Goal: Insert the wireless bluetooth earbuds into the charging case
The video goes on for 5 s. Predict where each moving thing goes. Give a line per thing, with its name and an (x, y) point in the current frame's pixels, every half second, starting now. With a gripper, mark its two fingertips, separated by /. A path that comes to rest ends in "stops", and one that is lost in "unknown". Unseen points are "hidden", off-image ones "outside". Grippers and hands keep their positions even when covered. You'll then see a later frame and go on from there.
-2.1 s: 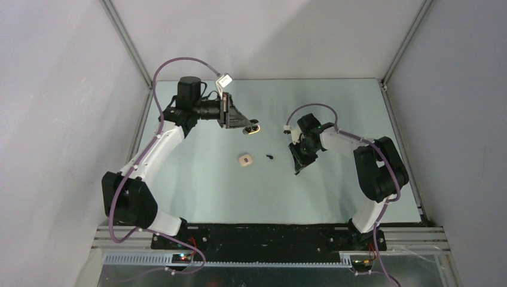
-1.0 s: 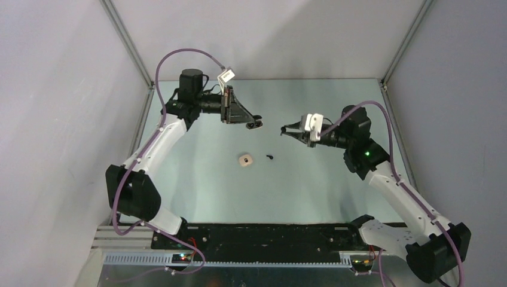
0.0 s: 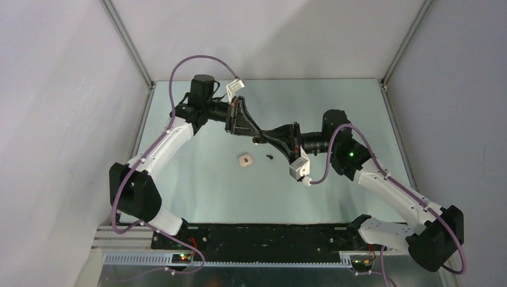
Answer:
robot's left gripper: (262, 133)/(261, 135) (263, 138)/(262, 138) (263, 139)/(263, 139) (263, 140)/(263, 140) (263, 140)/(263, 140) (263, 141)/(262, 141) (263, 141)/(263, 141) (264, 141)/(263, 141) (264, 141)/(263, 141) (265, 141)/(265, 141) (257, 124)/(257, 124)
robot's right gripper: (263, 137)/(262, 135) (259, 146)/(259, 145) (258, 150)/(257, 149) (254, 148)/(254, 147) (256, 149)/(255, 148) (257, 150)/(256, 148) (259, 149)/(258, 148) (262, 153)/(260, 149) (261, 153)/(259, 148) (269, 159)/(265, 144) (276, 140)/(283, 121)

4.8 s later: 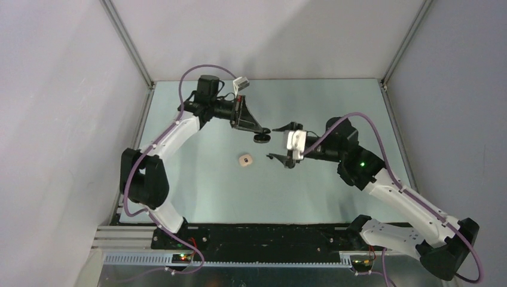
black charging case: (262, 136) (246, 125) (242, 126) (240, 126) (240, 126) (240, 126) (240, 127) (239, 128) (239, 128) (240, 127) (241, 124)
black earbud: (270, 157) (270, 157) hidden hidden (270, 156) (274, 160) (289, 172) (298, 179) (297, 174) stops
robot's left gripper: (262, 130)/(262, 130) (245, 121)/(245, 120) (239, 120)/(239, 119) (238, 121)/(239, 120) (238, 120)/(239, 120) (238, 121)/(239, 120) (238, 121)/(239, 120) (238, 123)/(239, 123) (238, 123)/(239, 123) (238, 123)/(239, 123) (239, 118)/(240, 118)
robot's right gripper: (270, 152)/(272, 130) (281, 136)/(287, 129) (272, 162)/(276, 156) (269, 161)/(274, 156) (271, 158)/(273, 156) (272, 160)/(273, 159) (300, 180)/(300, 179) (303, 179)/(302, 177) (300, 171)/(299, 165) (303, 173)/(306, 169) (300, 174)/(303, 170)

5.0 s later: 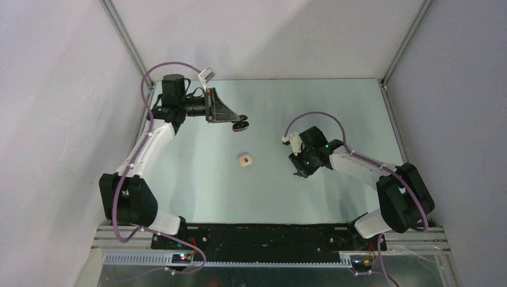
black earbud: (297, 174) (295, 174) (292, 171) (292, 168) (301, 177) (310, 187) stops
robot's right gripper: (300, 174)/(303, 170) (298, 177)/(301, 174) (296, 173)/(299, 170) (294, 171)/(296, 167) (294, 169)/(294, 167) (315, 187)/(314, 185) (317, 187)/(314, 183) (314, 168)/(314, 163) (314, 187)/(313, 180) stops

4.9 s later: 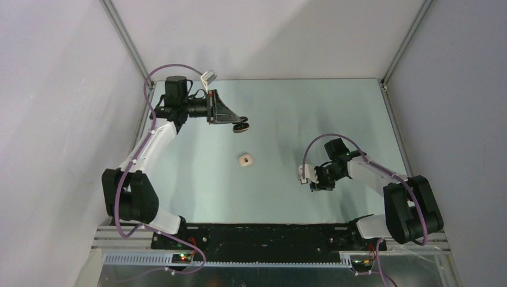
black charging case: (241, 125) (241, 125) (241, 125) (241, 125) (242, 125) (245, 118) (250, 113) (254, 115) (256, 118) stops
black earbud: (313, 188) (312, 188) (311, 188) (312, 188) (313, 188) (295, 152) (281, 124) hidden hidden hidden hidden
robot's left gripper: (239, 120)/(240, 119) (239, 119)/(240, 119) (240, 120)/(240, 119) (240, 120)/(241, 119) (240, 120)/(241, 120) (241, 115)/(243, 115) (248, 107)/(250, 107) (253, 110)/(255, 110) (256, 113)/(257, 113) stops
robot's right gripper: (315, 189)/(313, 183) (313, 188)/(312, 183) (313, 188)/(312, 183) (314, 188)/(313, 182) (314, 187)/(313, 184) (300, 164)/(300, 160) (276, 118)/(278, 115) (266, 109)/(268, 106) (266, 108)/(268, 105) (267, 113)/(268, 109) (267, 115)/(268, 112)

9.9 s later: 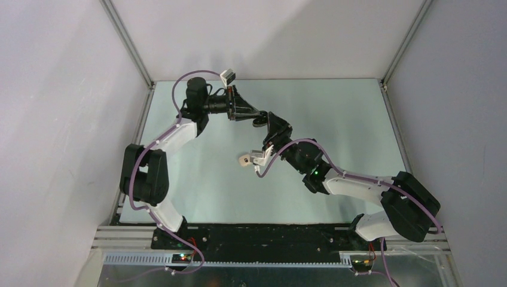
black charging case: (261, 120) (261, 120) (262, 120) (261, 122) (259, 124) (258, 128) (257, 130) stops
robot's left gripper: (260, 115)/(260, 113) (260, 115)/(260, 113) (260, 114)/(260, 113) (260, 115)/(260, 114) (257, 120)/(257, 119) (257, 123)/(257, 122) (254, 128)/(255, 127) stops
robot's right gripper: (267, 116)/(268, 113) (267, 118)/(268, 114) (268, 126)/(268, 121) (272, 138)/(274, 123) (278, 122)/(285, 106) (270, 137)/(276, 127) (263, 130)/(271, 126) (259, 131)/(266, 127) (257, 132)/(264, 130) stops

